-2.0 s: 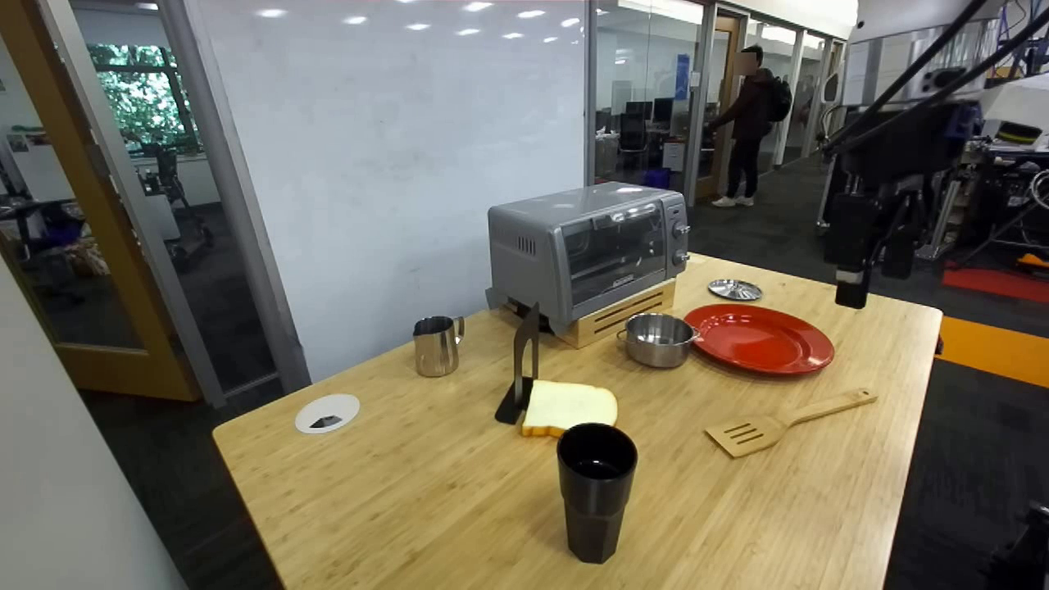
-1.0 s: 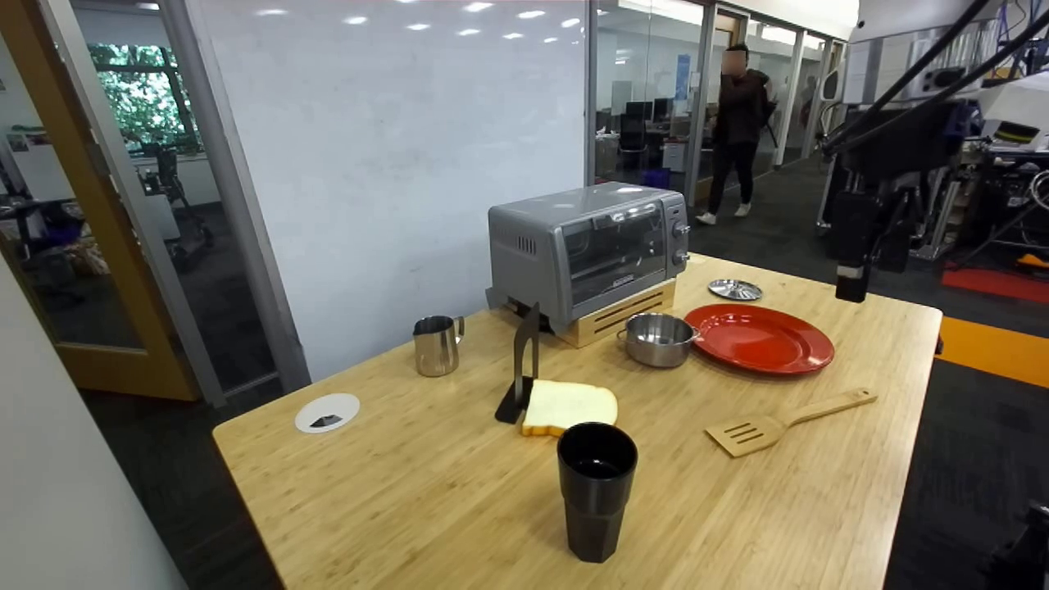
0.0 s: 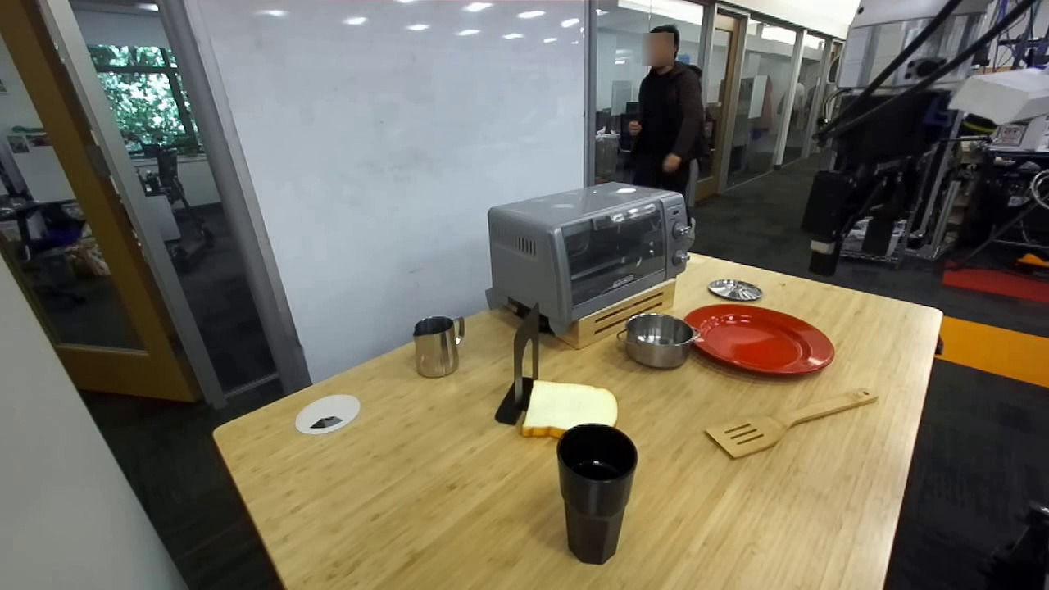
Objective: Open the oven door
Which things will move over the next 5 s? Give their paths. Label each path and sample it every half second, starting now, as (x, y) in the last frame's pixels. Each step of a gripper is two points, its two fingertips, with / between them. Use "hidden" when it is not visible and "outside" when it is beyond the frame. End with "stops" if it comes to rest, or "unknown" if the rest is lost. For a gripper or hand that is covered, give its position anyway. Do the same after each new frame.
gripper: (872, 253)/(827, 273) (814, 217)/(795, 244) (782, 225)/(785, 268) (740, 212)/(756, 261) (701, 166)/(715, 219) (695, 145)/(698, 201) (695, 145)/(698, 201) (686, 143)/(689, 199) (669, 156)/(670, 208) (646, 172)/(650, 222) (639, 178)/(646, 227)

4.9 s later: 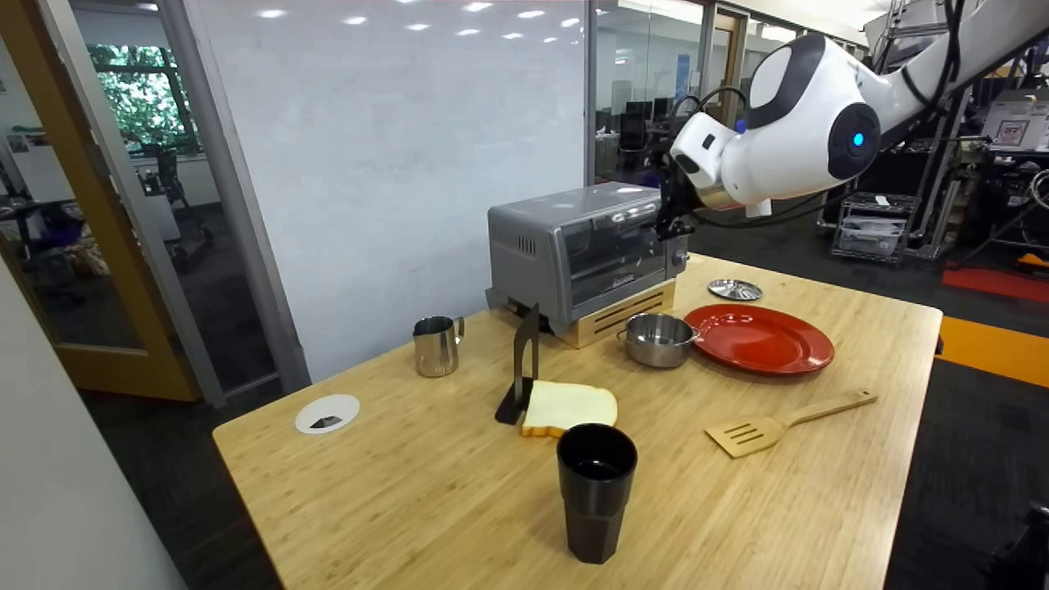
gripper: (639, 175)/(645, 225) (639, 190)/(647, 238) (631, 192)/(641, 239) (629, 201)/(640, 246) (627, 213)/(643, 258) (626, 219)/(644, 263) (633, 224)/(652, 267) (640, 225)/(660, 267) (641, 233)/(661, 275) stops

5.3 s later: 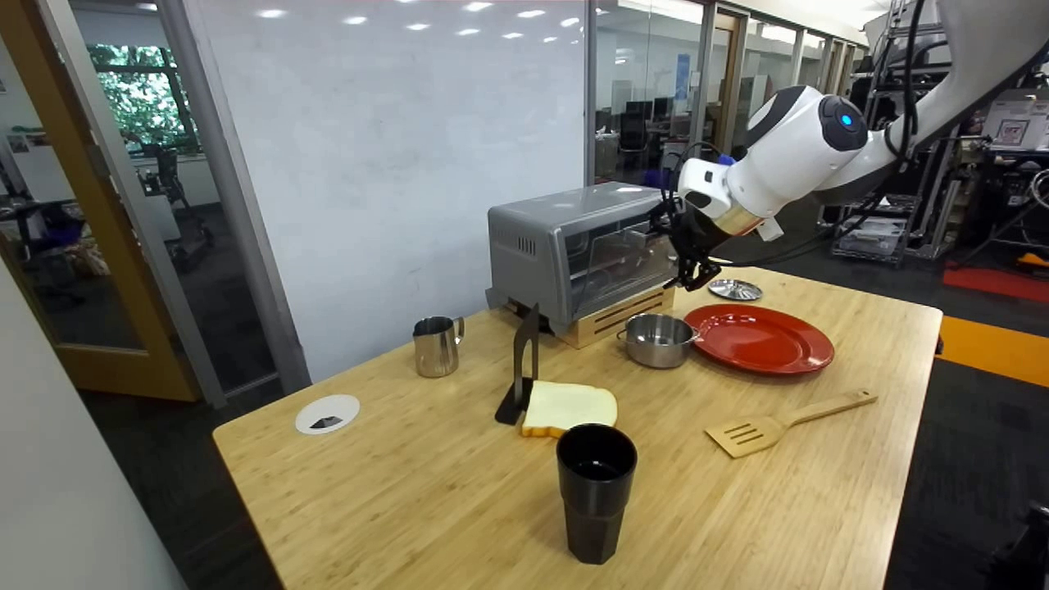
glass oven door: (631, 264) (637, 270) (641, 274) (644, 276) (647, 281) (652, 288) (656, 295) (657, 300) (657, 302) (659, 306) (659, 318)
gripper: (644, 244)/(667, 285) (651, 254)/(675, 295) (657, 267)/(683, 308) (660, 270)/(686, 311) (665, 277)/(692, 319) (671, 290)/(701, 332) (674, 300)/(704, 342) (677, 307)/(708, 350) (678, 310)/(710, 352) (685, 315)/(719, 357) (682, 293)/(717, 338)

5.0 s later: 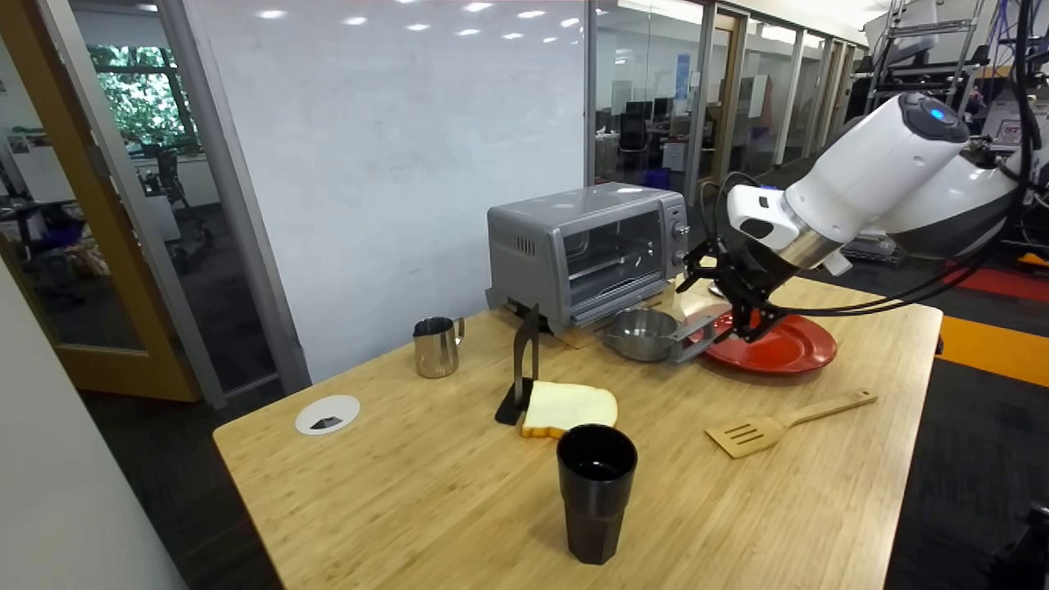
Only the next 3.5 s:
gripper: (682, 293)/(717, 338) (684, 252)/(713, 300) (700, 177)/(710, 230) (746, 165)/(739, 219) (795, 211)/(779, 261) (767, 248)/(743, 285) (733, 242)/(709, 268) (731, 239)/(709, 264)

